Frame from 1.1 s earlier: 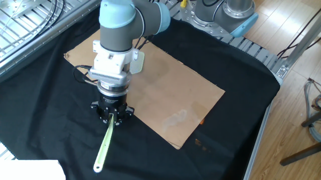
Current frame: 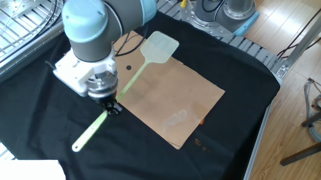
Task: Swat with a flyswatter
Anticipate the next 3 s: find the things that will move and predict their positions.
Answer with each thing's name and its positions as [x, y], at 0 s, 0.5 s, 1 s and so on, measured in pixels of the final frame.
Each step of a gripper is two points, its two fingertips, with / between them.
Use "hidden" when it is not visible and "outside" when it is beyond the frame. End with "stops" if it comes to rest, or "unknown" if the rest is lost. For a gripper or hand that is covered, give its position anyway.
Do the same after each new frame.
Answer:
light green flyswatter: [126, 89] [123, 85] [119, 80] stops
gripper: [109, 113]/[108, 113] [101, 105]/[101, 105] [99, 102]/[99, 102] stops

